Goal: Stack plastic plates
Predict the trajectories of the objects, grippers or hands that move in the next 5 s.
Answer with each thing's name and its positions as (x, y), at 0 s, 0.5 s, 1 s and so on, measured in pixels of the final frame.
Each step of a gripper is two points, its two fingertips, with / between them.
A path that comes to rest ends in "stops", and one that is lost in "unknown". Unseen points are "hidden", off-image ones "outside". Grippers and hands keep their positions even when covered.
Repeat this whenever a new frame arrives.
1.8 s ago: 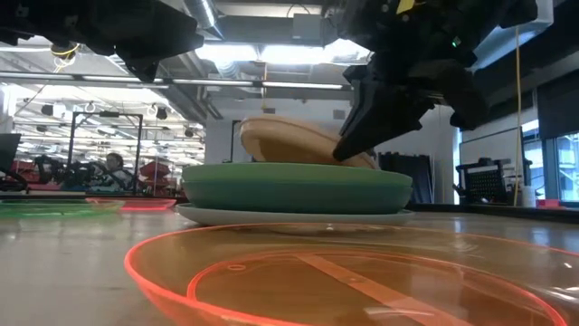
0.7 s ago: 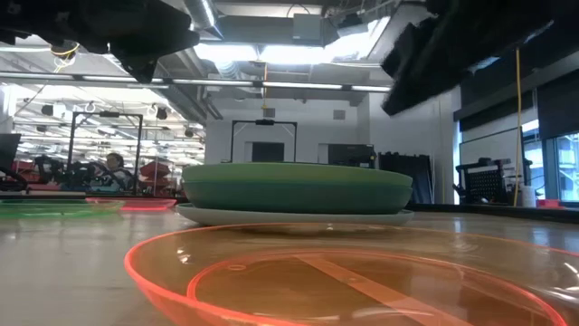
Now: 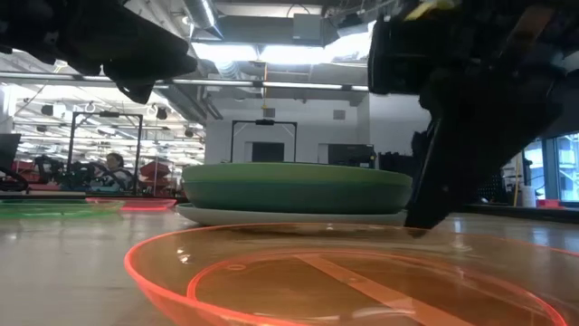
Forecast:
translucent orange plate: (366, 283) (366, 283) (412, 283) (447, 255) (407, 156) (345, 134) hidden hidden hidden hidden hidden
robot's left gripper: (196, 64)/(188, 51) (197, 62)/(188, 49) (197, 62)/(188, 49) (196, 63)/(188, 50) (196, 64)/(188, 51) (196, 64)/(188, 51) (196, 64)/(188, 51) (196, 65)/(188, 52) (194, 66)/(185, 53) (189, 76)/(179, 62) (177, 108)/(172, 102)
robot's right gripper: (418, 225)/(413, 234) (427, 251)/(422, 256) (422, 253)/(421, 254) (424, 207)/(424, 207) (391, 107)/(390, 107) (346, 106)/(346, 106) (329, 128)/(329, 128) (326, 160)/(326, 160) (323, 151)/(327, 154) (377, 51)/(371, 59) (437, 56)/(425, 67)

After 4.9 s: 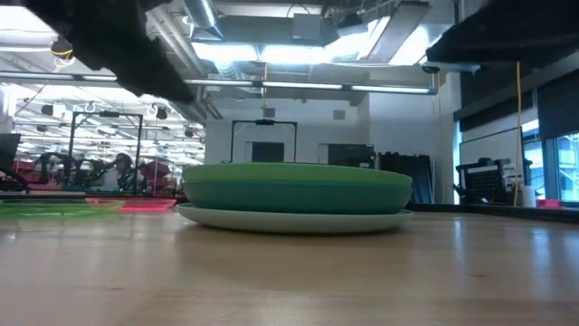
translucent green plate: (54, 208) (54, 208) (54, 208) (54, 208) (57, 203) (80, 194) (143, 156) (216, 110) (250, 129) (285, 147) hidden
robot's left gripper: (195, 97)/(189, 89) (90, 142)/(85, 143) (57, 184)/(50, 189) (52, 205)/(46, 211) (49, 216)/(48, 217) (65, 202)/(65, 202) (126, 135)/(126, 135) (205, 73)/(205, 73) (278, 119)/(278, 119) (286, 138)/(286, 138) (282, 129)/(282, 132)
robot's right gripper: (440, 45)/(426, 58) (412, 68)/(405, 77) (411, 69)/(405, 79) (407, 89)/(401, 96) (394, 105)/(390, 110) stops

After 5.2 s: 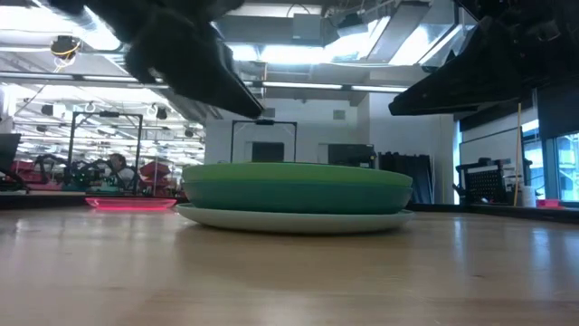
translucent pink plate: (131, 203) (131, 203) (131, 203) (131, 203) (131, 203) (131, 203) (132, 201) (143, 199) (183, 173) (228, 151) (269, 142)
robot's left gripper: (264, 114)/(262, 116) (187, 127)/(184, 130) (155, 166)/(154, 170) (143, 184)/(144, 187) (145, 193)/(147, 196) (137, 205)/(138, 209) (137, 208)/(137, 208) (142, 202)/(142, 202) (178, 176)/(178, 176) (224, 126)/(224, 126) (265, 84)/(265, 84)

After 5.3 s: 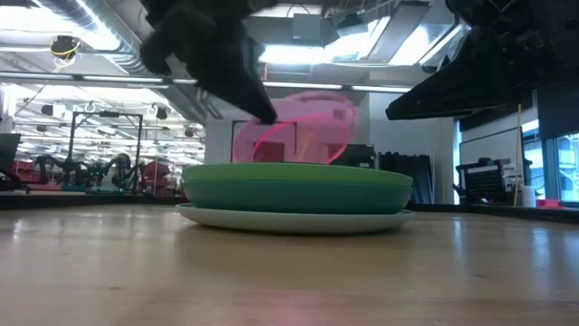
robot's left gripper: (274, 116)/(274, 116) (273, 136)/(272, 136) (272, 127)/(267, 130) (259, 85)/(255, 84) (222, 65)/(220, 63) (180, 58)/(180, 58) (159, 60)/(158, 59) (153, 53)/(152, 52) (147, 63)/(147, 62) (150, 73)/(150, 72) (150, 73)/(150, 73)
robot's right gripper: (391, 113)/(388, 117) (391, 113)/(388, 117) (391, 113)/(388, 117) (395, 120)/(391, 123) (410, 106)/(405, 107) (432, 103)/(431, 103) (468, 91)/(466, 93) (473, 83)/(472, 83) (453, 95)/(453, 95) (447, 102)/(447, 102) (447, 102)/(447, 102)

